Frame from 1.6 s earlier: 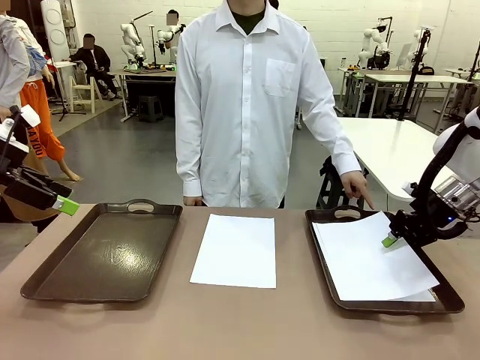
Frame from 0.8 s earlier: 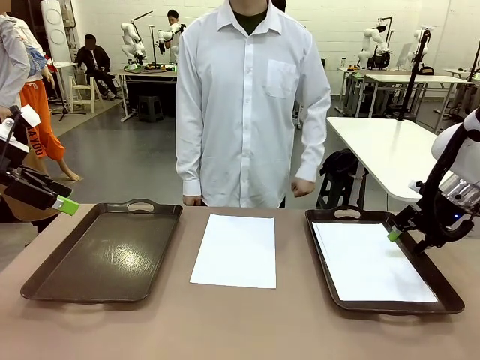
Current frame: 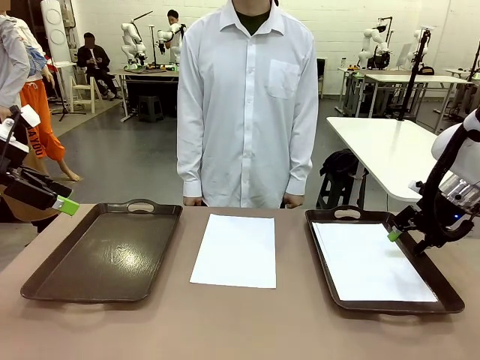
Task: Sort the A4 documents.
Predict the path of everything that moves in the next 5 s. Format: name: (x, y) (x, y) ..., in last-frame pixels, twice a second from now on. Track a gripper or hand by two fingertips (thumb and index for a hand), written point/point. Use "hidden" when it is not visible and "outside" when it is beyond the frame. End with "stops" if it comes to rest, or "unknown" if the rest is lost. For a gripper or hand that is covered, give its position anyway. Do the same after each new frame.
hand on the left: (199, 207)/(193, 211) (199, 207)/(193, 211) (199, 207)/(193, 211) (199, 207)/(193, 211) (199, 207)/(193, 211) (199, 207)/(193, 211) (199, 207)/(193, 211) (199, 207)/(193, 211) (203, 208)/(194, 213) (214, 212)/(196, 220) (223, 215)/(200, 225)
hand on the right: (285, 202)/(288, 208) (284, 202)/(287, 208) (283, 202)/(287, 208) (283, 202)/(287, 208) (283, 202)/(287, 208) (283, 202)/(287, 208) (283, 202)/(287, 208) (283, 202)/(287, 208) (282, 201)/(285, 207) (279, 200)/(282, 206) (275, 200)/(279, 207)
robot's right gripper: (414, 252)/(390, 239) (414, 252)/(390, 239) (419, 229)/(395, 221) (397, 176)/(384, 176) (406, 166)/(409, 180) (408, 187)/(413, 207) (400, 194)/(408, 209) (398, 194)/(404, 201) stops

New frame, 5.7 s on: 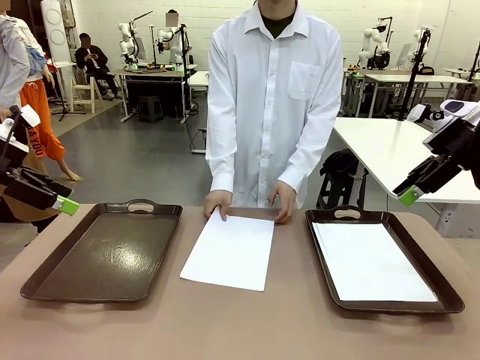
white paper sheet: (233, 250) (253, 182) (254, 173) (252, 166) (247, 165) (251, 165) (245, 168) (237, 170) (228, 172) (223, 175) (224, 175)
hand on the left: (224, 220)/(215, 219) (225, 169)/(218, 173) (224, 161)/(217, 166) (221, 154)/(215, 159) (212, 153)/(207, 159) (213, 156)/(208, 161) (212, 157)/(208, 161) (208, 158)/(204, 162) (200, 158)/(195, 162) (193, 160)/(188, 163) (193, 161)/(187, 164)
hand on the right: (270, 206)/(275, 221) (277, 170)/(287, 178) (278, 162)/(288, 168) (277, 156)/(288, 160) (271, 155)/(282, 159) (285, 160)/(296, 167) (333, 185)/(353, 194) (360, 199)/(384, 210) (355, 197)/(379, 207) (351, 194)/(376, 204) (350, 193)/(376, 204)
robot's right gripper: (397, 195)/(402, 201) (397, 195)/(402, 201) (397, 195)/(402, 201) (397, 195)/(402, 201) (397, 195)/(402, 201) (397, 195)/(402, 201) (397, 195)/(402, 201) (397, 195)/(402, 201) (397, 195)/(402, 201) (395, 195)/(400, 201) (361, 194)/(362, 192)

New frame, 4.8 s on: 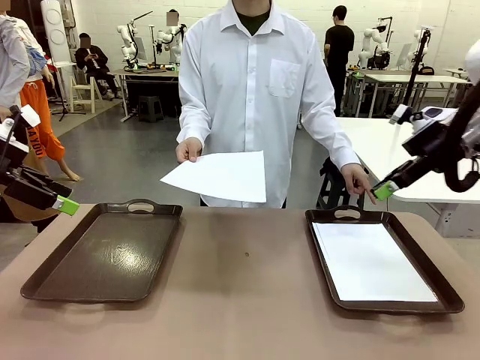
robot's right gripper: (376, 195)/(380, 196) (338, 197)/(335, 189) (296, 192)/(292, 170) (277, 189)/(270, 164) (260, 187)/(255, 159) (258, 182)/(257, 151) (259, 187)/(258, 156) (257, 188)/(256, 157) (252, 182)/(251, 160) (248, 178)/(248, 170) (248, 174)/(248, 174)

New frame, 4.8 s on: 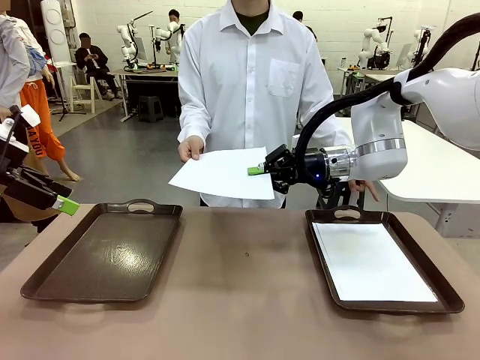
white paper sheet: (229, 173) (228, 179) (231, 184) (242, 187) (239, 187) (256, 191) (311, 212) (350, 239) (369, 249) (372, 252) (372, 254)
hand on the left: (196, 159)/(190, 163) (194, 162)/(189, 169) (193, 167)/(190, 176) (197, 179)/(198, 186) (205, 181)/(205, 189) (207, 186)/(207, 195) (201, 166)/(205, 181) (196, 88)/(213, 81) (203, 44)/(220, 42) outside outside
robot's right gripper: (248, 174)/(248, 174) (248, 174)/(248, 174) (248, 173)/(248, 172) (248, 173)/(248, 173) (248, 173)/(248, 173) (256, 168)/(256, 168) (315, 188)/(315, 188) (361, 223)/(361, 223) (385, 235)/(384, 235) (385, 237)/(385, 237) (383, 246)/(382, 245)

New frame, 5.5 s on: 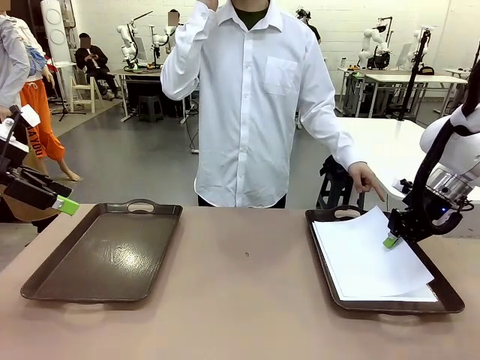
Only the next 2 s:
robot's right gripper: (392, 250)/(383, 245) (410, 247)/(389, 239) (417, 242)/(391, 234) stops

